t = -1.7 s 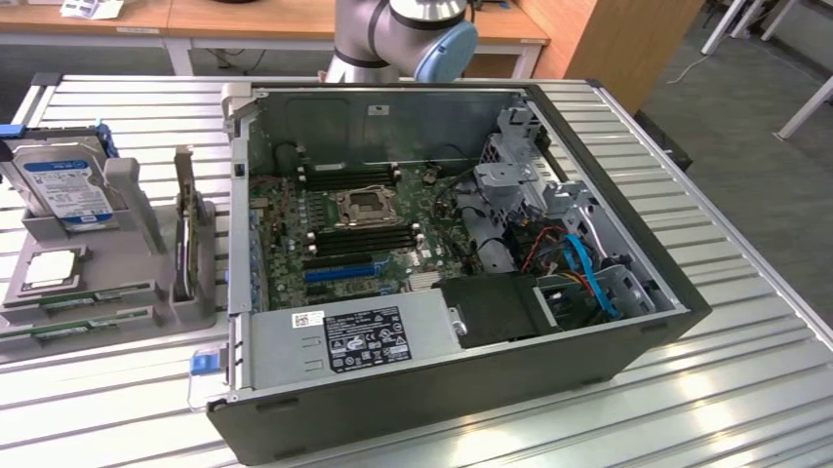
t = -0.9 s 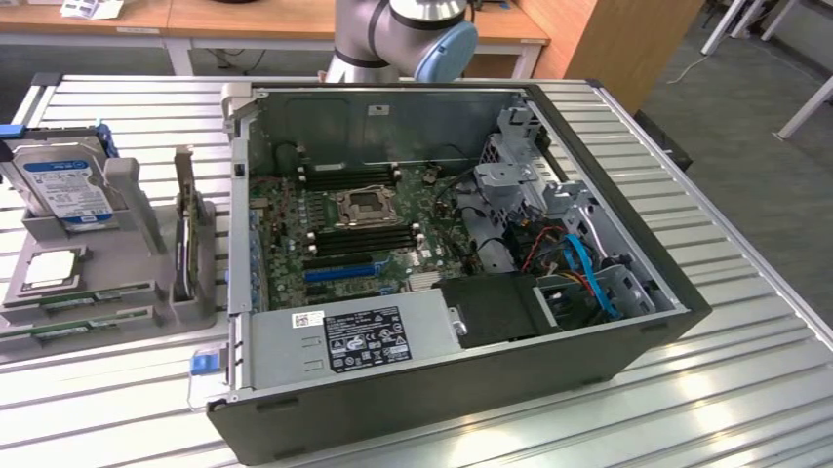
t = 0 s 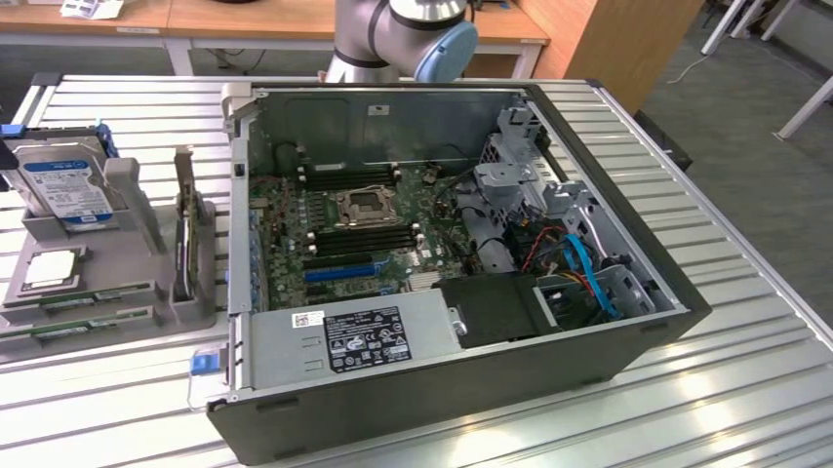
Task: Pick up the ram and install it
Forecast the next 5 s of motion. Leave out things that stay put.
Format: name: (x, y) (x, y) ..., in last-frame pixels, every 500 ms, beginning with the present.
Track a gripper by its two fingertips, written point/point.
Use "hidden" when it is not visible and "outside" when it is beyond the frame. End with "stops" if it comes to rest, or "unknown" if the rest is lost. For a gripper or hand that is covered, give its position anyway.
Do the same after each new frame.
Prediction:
black robot gripper: (8, 189)/(18, 165) (12, 193)/(21, 170) (15, 198)/(24, 175) (18, 203)/(27, 179) (23, 208)/(32, 184) (27, 213)/(36, 190) (32, 217)/(40, 195) (35, 222)/(42, 199) (37, 226)/(45, 203) (40, 230)/(47, 207) (42, 233)/(50, 211)

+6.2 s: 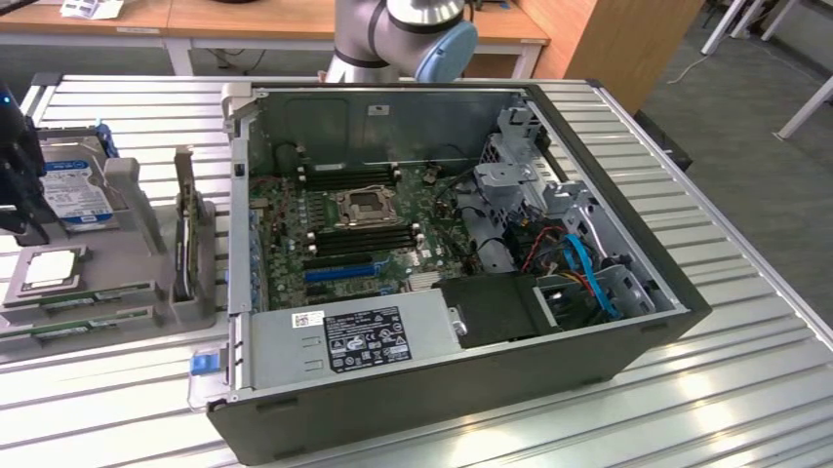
black robot gripper: (48, 242)/(56, 220) (48, 243)/(56, 221) (49, 244)/(57, 222) (49, 246)/(57, 223) (49, 247)/(57, 225) (49, 250)/(56, 227) (48, 253)/(55, 230) (47, 257)/(54, 234) (46, 260)/(53, 237) stops

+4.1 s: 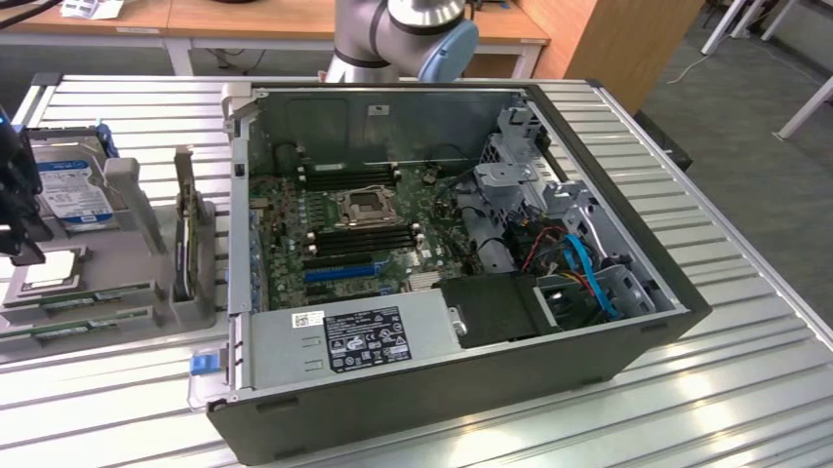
black robot gripper: (46, 260)/(53, 237) (44, 262)/(52, 239) (43, 266)/(50, 243) (41, 271)/(49, 247) (39, 276)/(47, 252) (39, 279)/(46, 256) (43, 279)/(51, 256) (48, 279)/(56, 256) (54, 279)/(62, 256) (64, 278)/(72, 255) (67, 278)/(75, 255)

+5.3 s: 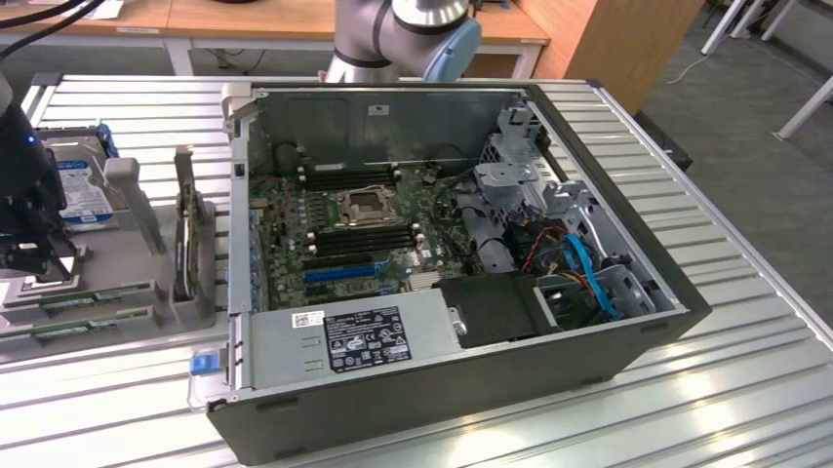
black robot gripper: (69, 278)/(77, 255) (69, 281)/(76, 257) (68, 284)/(76, 260) (68, 287)/(75, 263) (71, 292)/(78, 267) (74, 297)/(81, 272) (74, 299)/(82, 275) (74, 302)/(82, 277) (74, 304)/(82, 280) (74, 306)/(82, 282) (76, 308)/(84, 286)

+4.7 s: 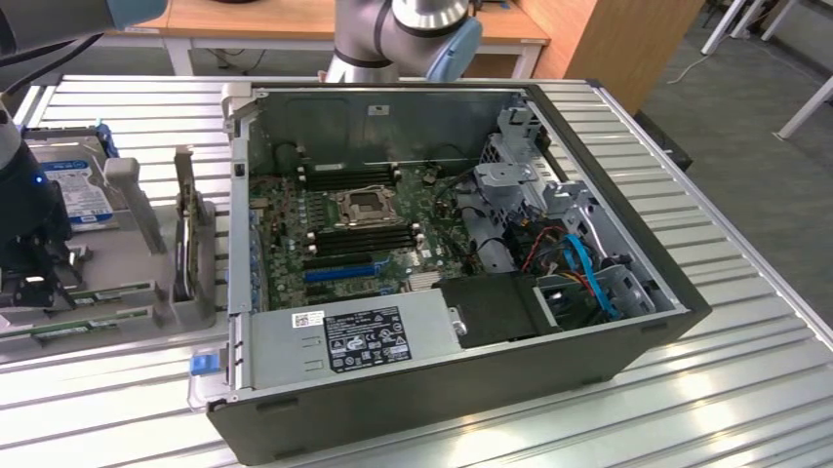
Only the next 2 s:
black robot gripper: (74, 307)/(82, 283) (76, 309)/(86, 288) (79, 312)/(89, 293) (81, 314)/(93, 297) (82, 316)/(95, 300)

